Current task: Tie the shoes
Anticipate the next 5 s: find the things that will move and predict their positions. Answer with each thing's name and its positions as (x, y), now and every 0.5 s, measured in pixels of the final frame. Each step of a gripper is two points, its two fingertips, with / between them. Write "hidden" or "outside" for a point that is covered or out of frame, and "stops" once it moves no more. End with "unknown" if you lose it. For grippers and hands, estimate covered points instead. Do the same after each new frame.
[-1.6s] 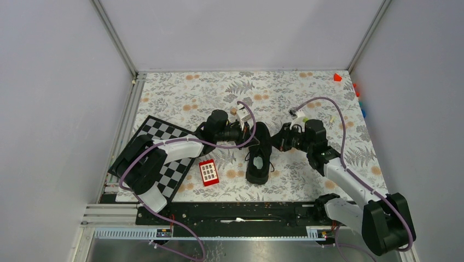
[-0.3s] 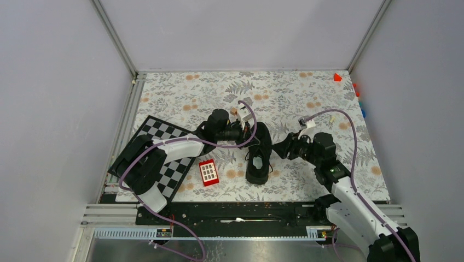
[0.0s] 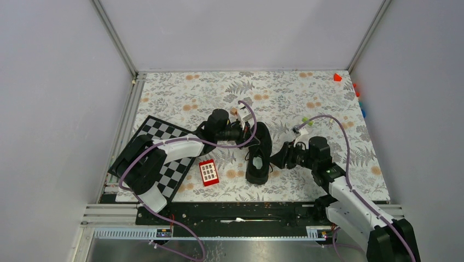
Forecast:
robot's right gripper: (268, 159)/(274, 157) (267, 160)/(270, 159) (267, 159)/(267, 159) (271, 155)/(271, 155) (273, 146)/(273, 146) (277, 141)/(277, 141) (280, 145)/(280, 145) (279, 147)/(279, 147) (278, 139)/(278, 139) stops

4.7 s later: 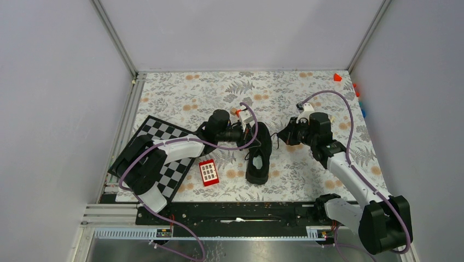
robot's right gripper: (278, 134)/(278, 134) (277, 141)/(280, 141) (272, 145)/(277, 143) (265, 149)/(271, 145) (262, 153)/(267, 148) (264, 152)/(264, 152) (266, 152)/(266, 152) (265, 152)/(265, 152) (265, 149)/(265, 149) (265, 141)/(265, 141) (262, 139)/(262, 139)

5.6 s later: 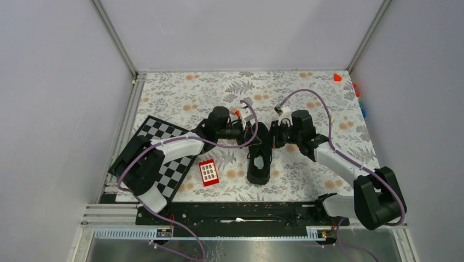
robot's right gripper: (260, 141)/(260, 141) (259, 142)/(259, 142) (258, 144)/(258, 144) (256, 144)/(256, 144) (255, 139)/(255, 139) (257, 136)/(257, 136) (260, 134)/(260, 134) (258, 139)/(258, 139) (253, 137)/(253, 137) (250, 136)/(250, 136) (252, 137)/(255, 137)

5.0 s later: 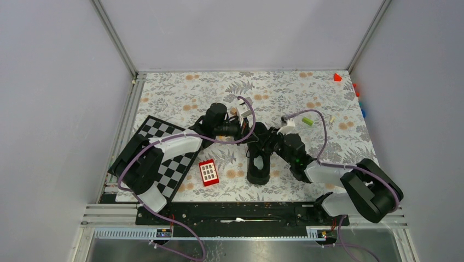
robot's right gripper: (252, 137)/(255, 137) (256, 139)/(261, 138) (261, 138)/(267, 137) (273, 134)/(274, 134) (264, 134)/(268, 134) (261, 144)/(265, 144) (261, 142)/(261, 142) (259, 138)/(259, 138) (253, 139)/(253, 139) stops

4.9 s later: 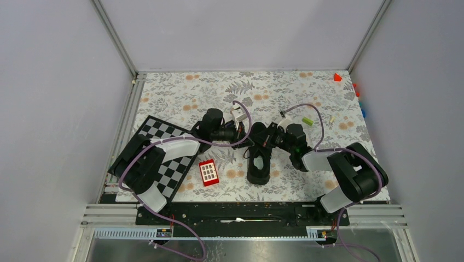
robot's right gripper: (252, 136)/(252, 136) (253, 135)/(253, 135) (252, 135)/(254, 135) (256, 139)/(260, 139) (259, 138)/(264, 138) (267, 130)/(272, 130) (260, 136)/(264, 136) (259, 135)/(263, 135) (257, 138)/(260, 137) (257, 138)/(261, 137) (257, 138)/(257, 138)

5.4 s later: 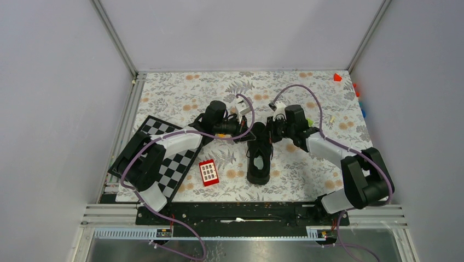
robot's right gripper: (259, 137)/(259, 137) (264, 136)/(264, 136) (266, 136)/(266, 136) (268, 137)/(268, 137) (263, 144)/(263, 144) (264, 144)/(264, 144) (265, 144)/(265, 144) (265, 145)/(265, 145) (262, 143)/(262, 143) (267, 145)/(267, 145) (261, 153)/(261, 153)

